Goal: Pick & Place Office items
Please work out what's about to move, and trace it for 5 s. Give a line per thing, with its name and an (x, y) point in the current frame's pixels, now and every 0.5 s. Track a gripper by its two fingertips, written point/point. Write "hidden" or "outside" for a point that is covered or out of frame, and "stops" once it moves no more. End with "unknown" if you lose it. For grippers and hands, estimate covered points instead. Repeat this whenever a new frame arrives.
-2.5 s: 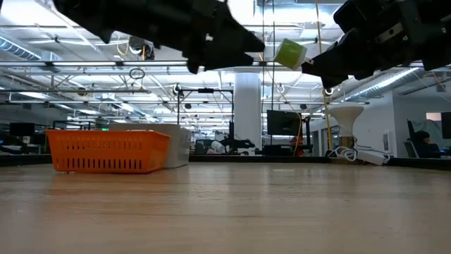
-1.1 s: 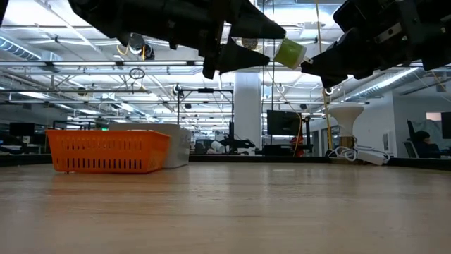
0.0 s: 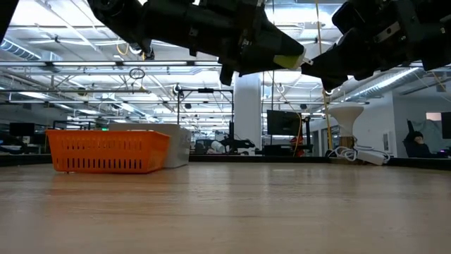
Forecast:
green tape roll: (290, 55) (240, 18) (167, 76) (154, 114) hidden hidden hidden hidden hidden hidden hidden
robot's left gripper: (292, 62)/(300, 52) (246, 27)/(252, 18) (173, 81)/(180, 76) (158, 119)/(167, 114) (164, 127)/(174, 119) (169, 125)/(181, 114) (149, 62)/(141, 45) (128, 61)/(117, 47) (118, 50)/(99, 32) (107, 55)/(89, 40) (103, 53)/(88, 40)
robot's right gripper: (304, 67)/(303, 68) (313, 59)/(303, 69) (330, 40)/(319, 52) (333, 41)/(322, 52) (333, 41)/(322, 53) (334, 39)/(323, 51) (346, 49)/(337, 55) (361, 65)/(351, 71) (374, 42)/(362, 51) (379, 45)/(366, 54) (370, 52)/(358, 60)

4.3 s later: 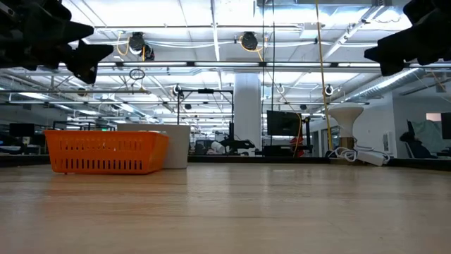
robot's left gripper: (112, 48)/(93, 31) (103, 52)/(87, 38) stops
robot's right gripper: (380, 43)/(367, 53) (373, 51)/(361, 59) (372, 58)/(359, 66) (380, 69)/(364, 76) stops

